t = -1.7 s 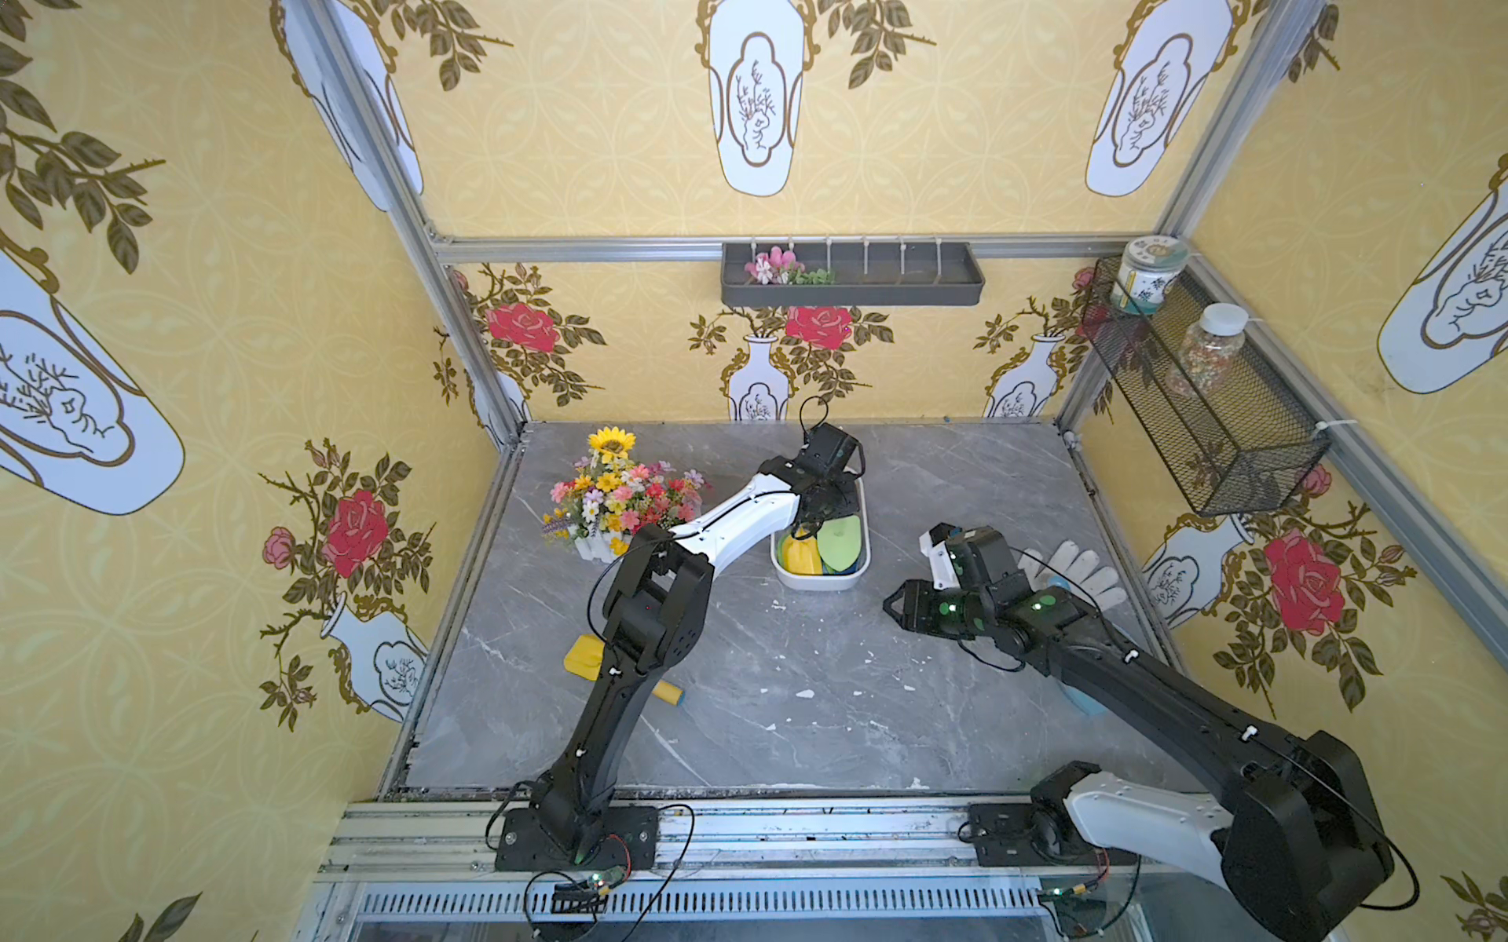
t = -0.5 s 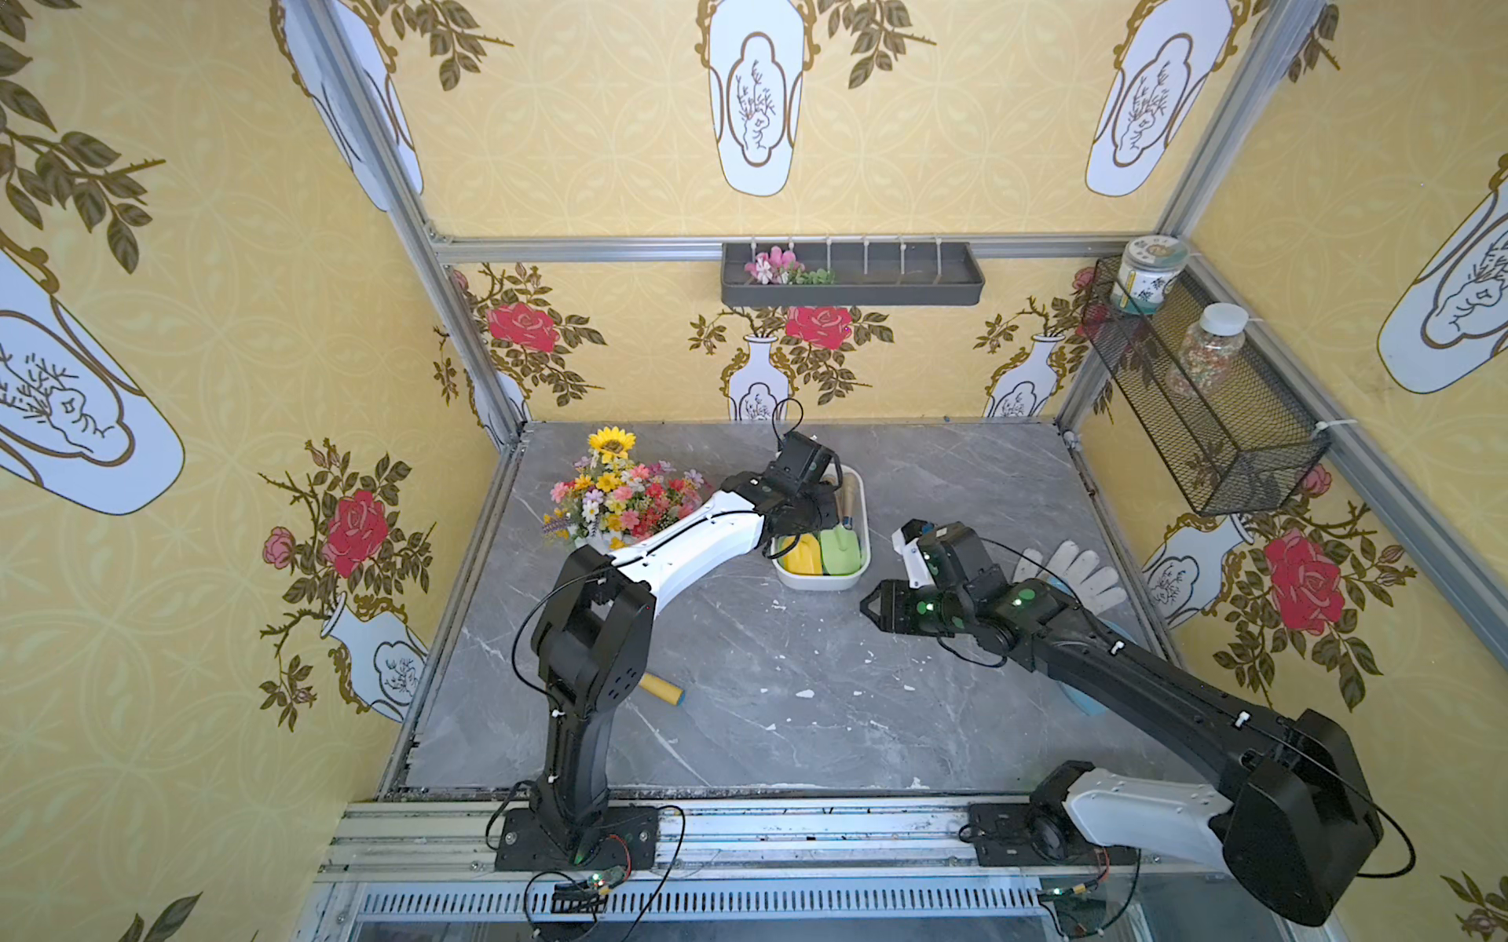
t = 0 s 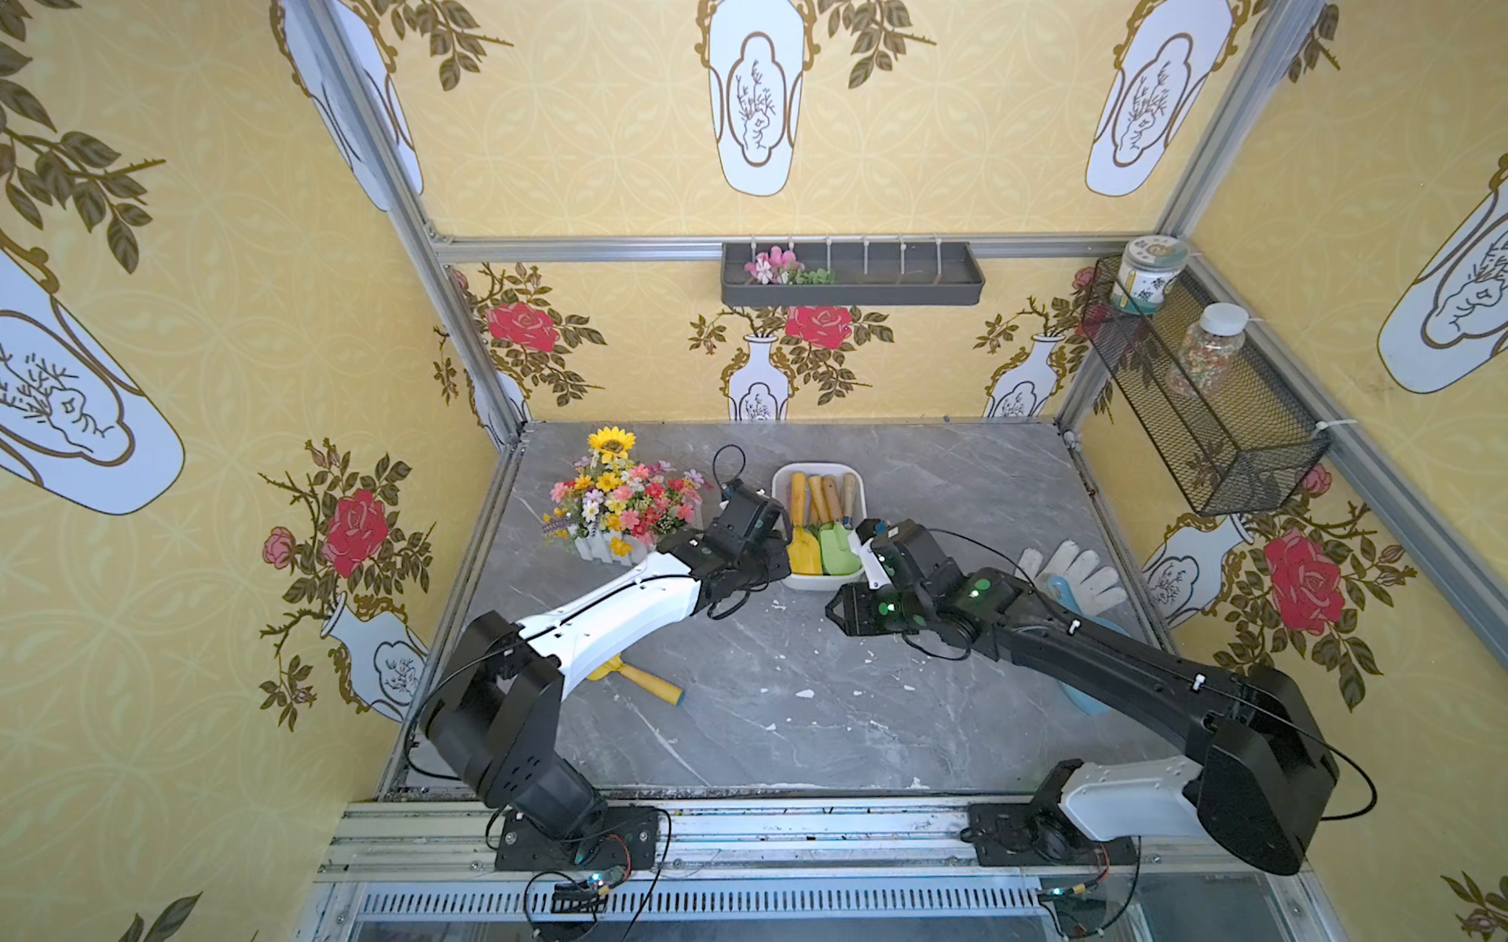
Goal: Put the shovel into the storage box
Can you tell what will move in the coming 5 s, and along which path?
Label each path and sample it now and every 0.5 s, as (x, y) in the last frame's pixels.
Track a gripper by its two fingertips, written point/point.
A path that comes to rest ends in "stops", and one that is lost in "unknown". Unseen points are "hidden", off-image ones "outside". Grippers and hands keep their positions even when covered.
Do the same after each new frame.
yellow shovel with wooden handle: (617, 669) (617, 669) (617, 669) (617, 669) (617, 669) (621, 668) (634, 662) (651, 653) (657, 651) (678, 651) (729, 651)
left gripper: (782, 575)/(768, 560) (718, 618)/(701, 604) (664, 654)/(644, 640) (646, 672)/(624, 659) (646, 676)/(627, 666) (649, 678)/(635, 666) (659, 676)/(649, 663) (672, 667)/(666, 655) (676, 667)/(672, 654) (689, 672)/(689, 658) (733, 674)/(737, 662)
right gripper: (825, 610)/(836, 624) (789, 615)/(801, 629) (774, 620)/(786, 634) (774, 623)/(786, 637) (777, 625)/(788, 638) (779, 626)/(790, 638) (781, 625)/(793, 638) (783, 624)/(795, 638) (786, 624)/(798, 638) (794, 620)/(806, 634) (810, 609)/(822, 623)

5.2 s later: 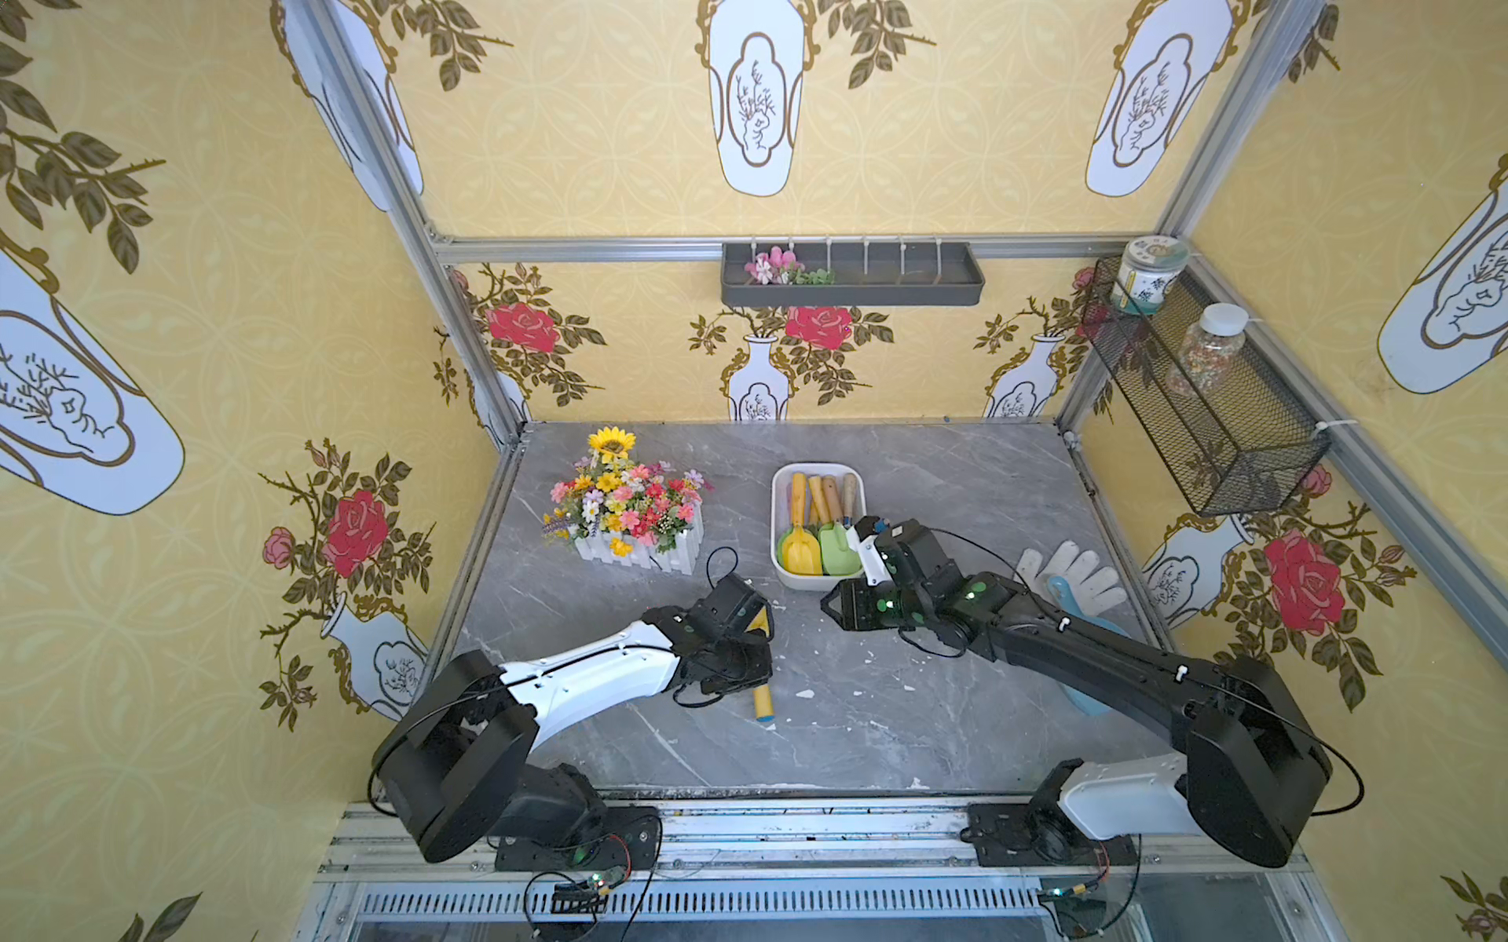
yellow shovel with wooden handle: (754, 652) (768, 650) (764, 652) (755, 651) (737, 652) (734, 653) (738, 657) (741, 633) (770, 617) (804, 602) (832, 598)
left gripper: (756, 674)/(763, 664) (765, 673)/(774, 664) (759, 684)/(769, 674) (747, 703)/(758, 694) (728, 711)/(739, 701) (727, 696)/(739, 687) (735, 681)/(747, 671) (741, 667)/(751, 657) (765, 655)/(774, 644) (793, 645)/(803, 632) (815, 641)/(825, 626)
right gripper: (820, 603)/(832, 617) (820, 611)/(832, 624) (814, 613)/(826, 627) (805, 616)/(817, 630) (789, 623)/(801, 634) (790, 627)/(802, 639) (794, 631)/(806, 643) (806, 623)/(818, 637) (822, 595)/(833, 612) (838, 562)/(850, 581) (850, 543)/(862, 560)

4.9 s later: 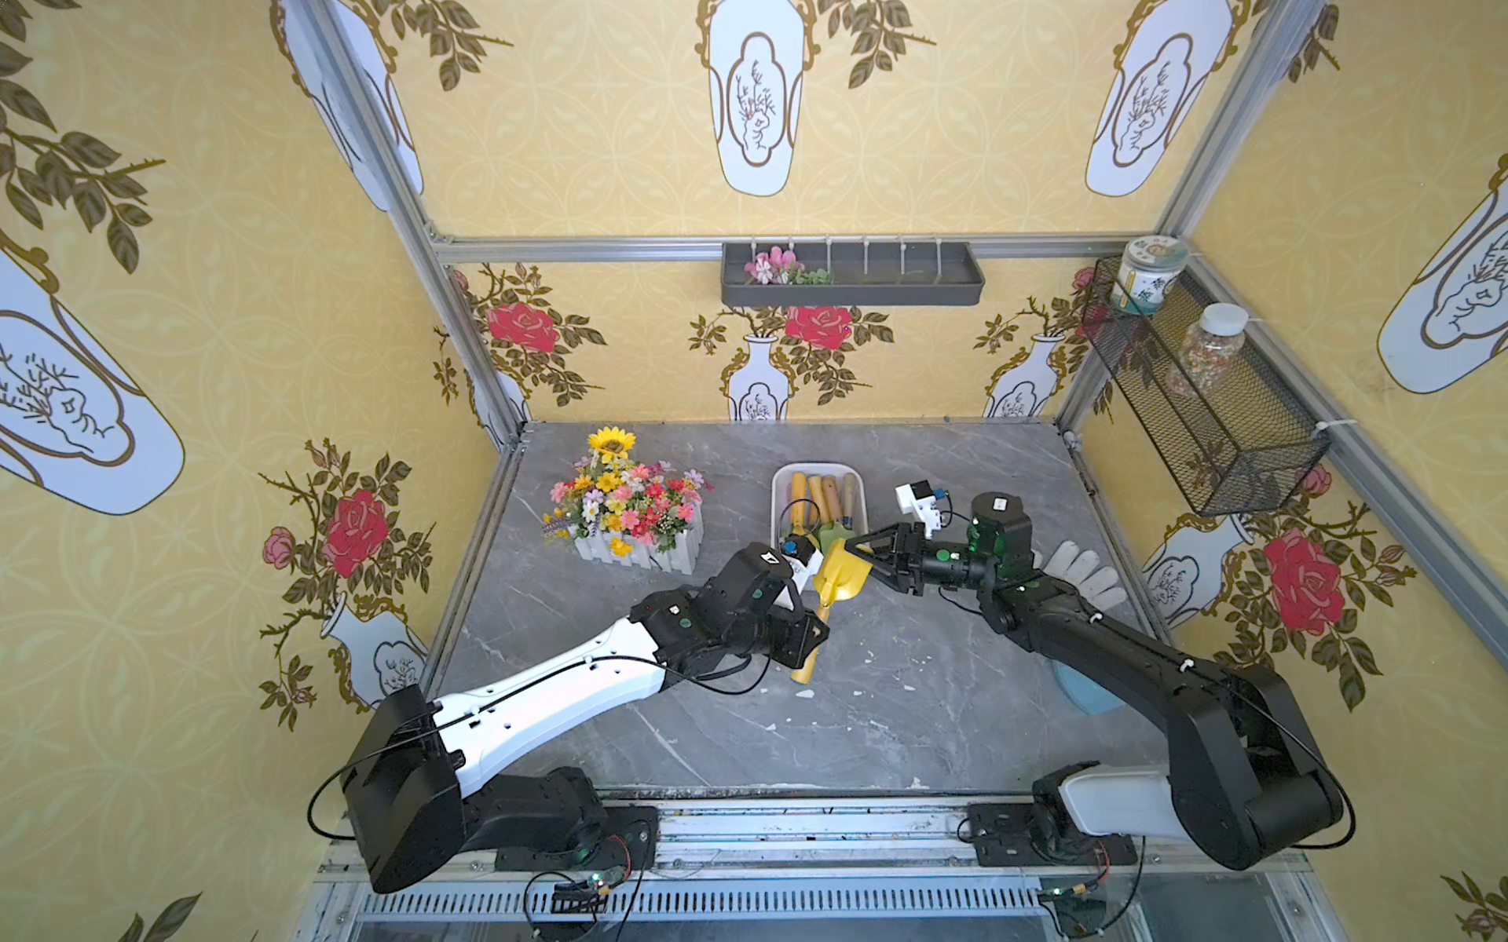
yellow shovel with wooden handle: (832, 598) (837, 586) (853, 542) (841, 517) (828, 525) (822, 538) (815, 552) (808, 574) (819, 598) (840, 599) (860, 601)
left gripper: (815, 641)/(825, 626) (806, 639)/(817, 621) (770, 629)/(789, 595) (771, 607)/(798, 581) (773, 596)/(796, 578) (774, 596)/(792, 581) (776, 597)/(789, 585) (778, 607)/(787, 595) (779, 621)/(784, 609) (760, 607)/(772, 592) (742, 593)/(759, 575)
right gripper: (851, 542)/(862, 560) (855, 541)/(866, 551) (880, 504)/(890, 518) (873, 486)/(883, 500) (864, 491)/(873, 507) (883, 500)/(880, 521) (890, 513)/(877, 537) (850, 551)/(835, 572) (819, 594)/(801, 631) (825, 584)/(813, 609) (832, 575)/(825, 586)

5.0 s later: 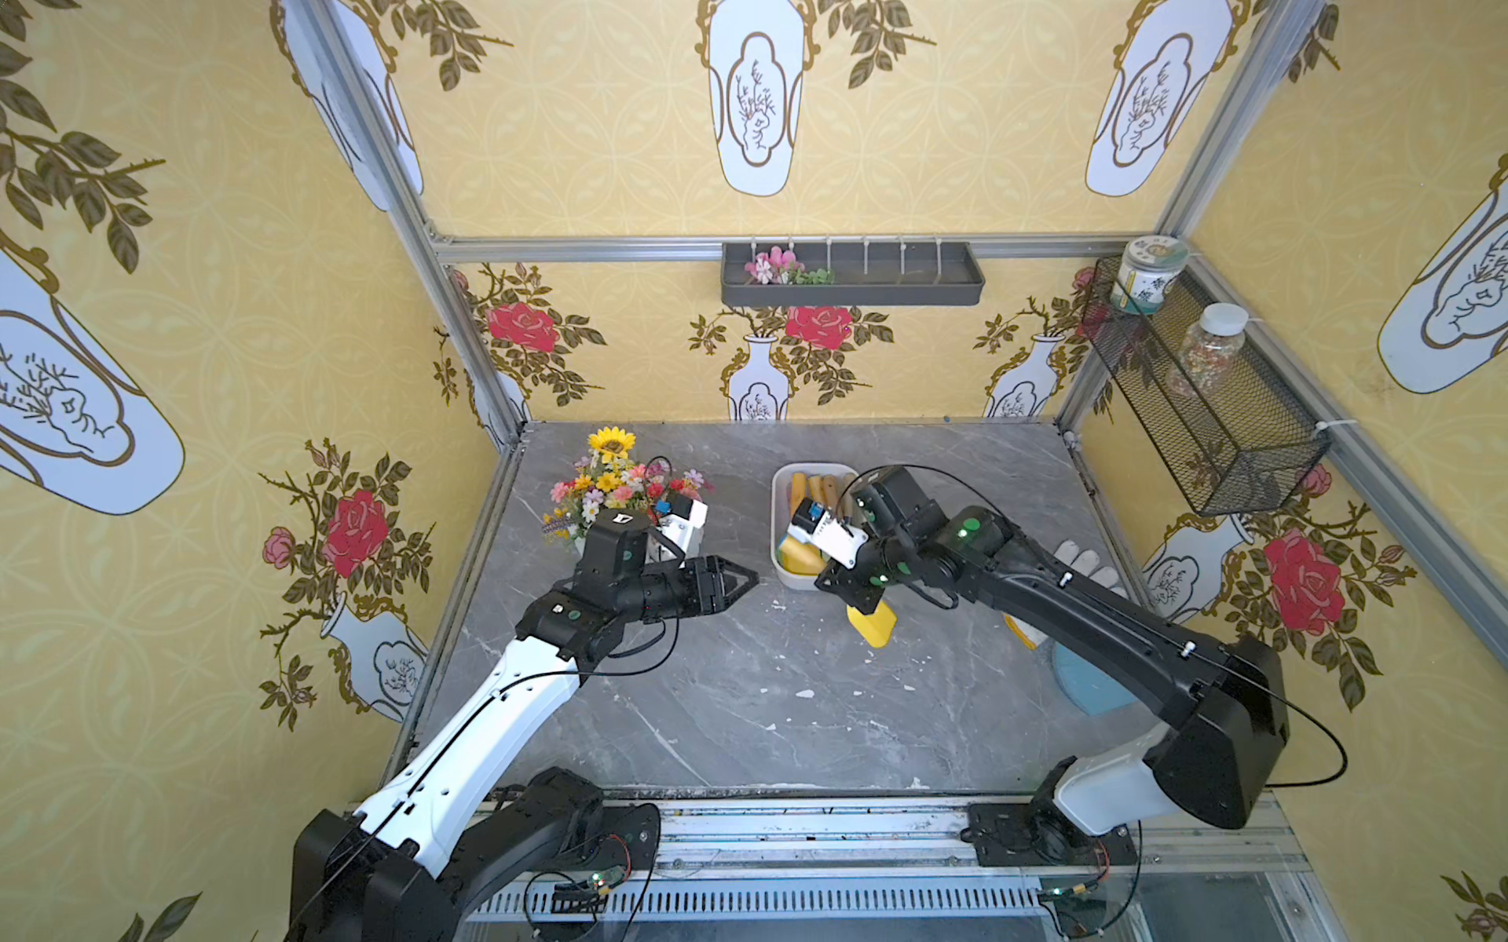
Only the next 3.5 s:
yellow shovel with wooden handle: (860, 601) (850, 571) (840, 542) (834, 532) stops
left gripper: (742, 593)/(759, 575) (742, 599)/(756, 582) (742, 605)/(753, 590) (741, 604)/(751, 590) (730, 587)/(738, 569) (691, 579)/(681, 542) (647, 588)/(626, 550) (629, 610)/(604, 568)
right gripper: (832, 575)/(825, 586) (830, 544)/(831, 552) (828, 514)/(837, 518) (823, 501)/(837, 507) (841, 495)/(846, 518) (920, 522)/(917, 551) (977, 552)/(968, 583) (989, 577)/(980, 609)

